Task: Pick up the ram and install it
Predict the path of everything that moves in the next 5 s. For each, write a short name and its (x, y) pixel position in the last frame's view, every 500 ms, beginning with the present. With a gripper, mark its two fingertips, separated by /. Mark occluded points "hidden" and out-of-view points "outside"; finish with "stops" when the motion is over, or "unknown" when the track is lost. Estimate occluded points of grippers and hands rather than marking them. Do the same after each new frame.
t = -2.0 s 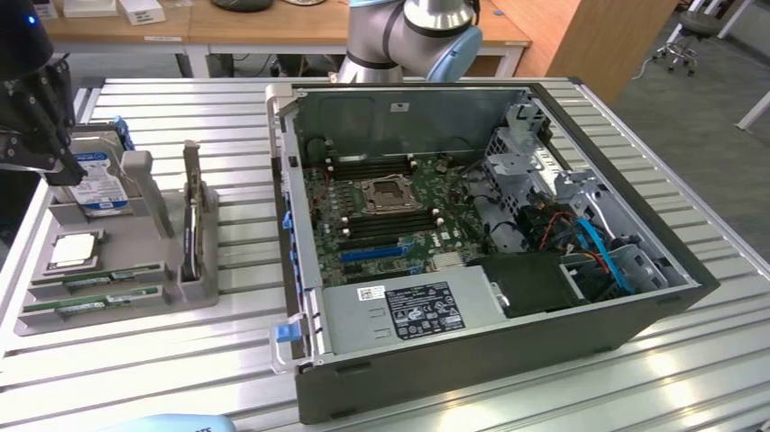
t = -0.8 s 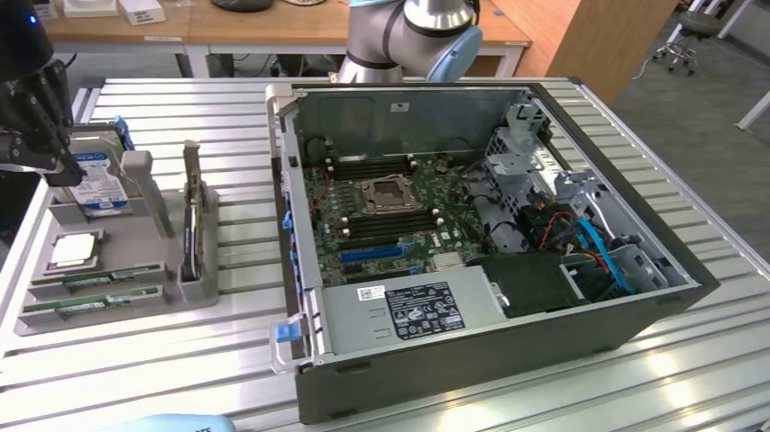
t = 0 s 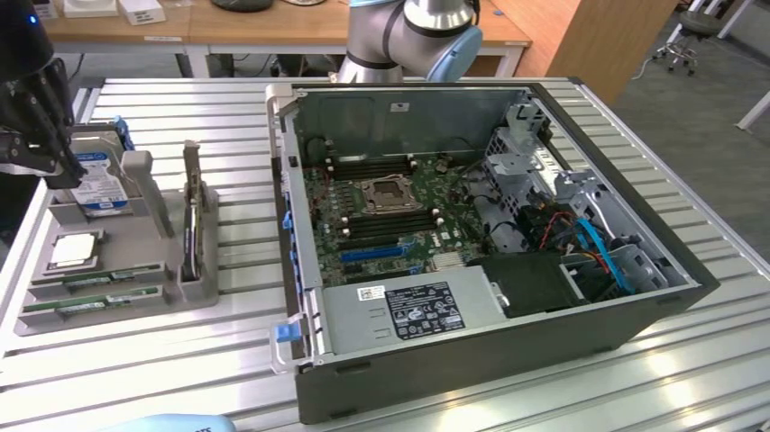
gripper: (71, 180)/(70, 183) (73, 174)/(67, 189) (74, 176)/(69, 191) (78, 182)/(72, 197) (79, 185)/(74, 200) (81, 187)/(75, 202) (82, 188)/(76, 203) (82, 189)/(77, 204) (83, 190)/(78, 205) stops

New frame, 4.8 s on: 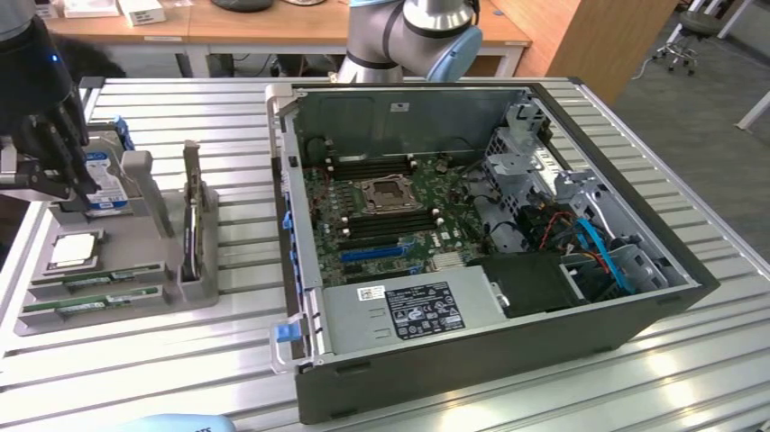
gripper: (85, 194)/(80, 208) (87, 196)/(82, 211) (88, 198)/(83, 213) (89, 200)/(84, 215) (90, 202)/(85, 217) (91, 203)/(86, 218) (91, 204)/(87, 219) (92, 205)/(87, 219) (93, 206)/(88, 221) stops

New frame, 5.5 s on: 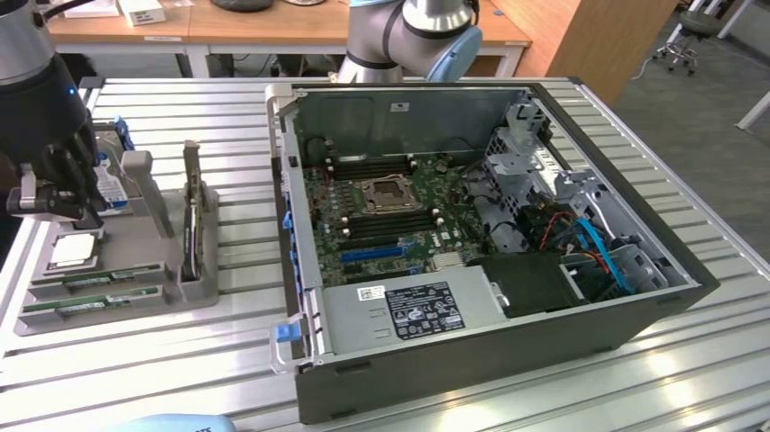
gripper: (96, 211)/(91, 226) (96, 213)/(91, 228) (96, 214)/(92, 229) (96, 215)/(92, 230) (97, 215)/(92, 230) (97, 216)/(92, 230) (101, 222)/(96, 237) (103, 226)/(99, 240) (104, 228)/(100, 243) (104, 230)/(100, 245) (102, 235)/(98, 250)

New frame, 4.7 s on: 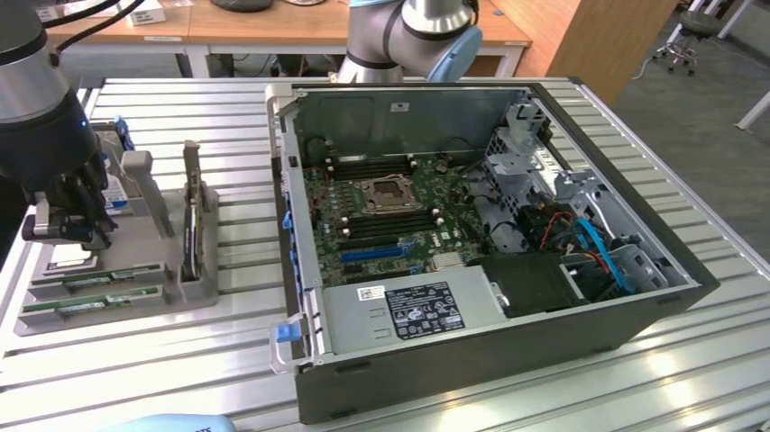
gripper: (103, 233)/(99, 247) (102, 237)/(97, 252) (101, 238)/(97, 253) (101, 238)/(97, 253) (103, 241)/(98, 255) (105, 245)/(101, 260) (108, 249)/(104, 264) (108, 249)/(104, 264) (107, 252)/(103, 267) (105, 257)/(101, 272) (105, 258)/(101, 273)

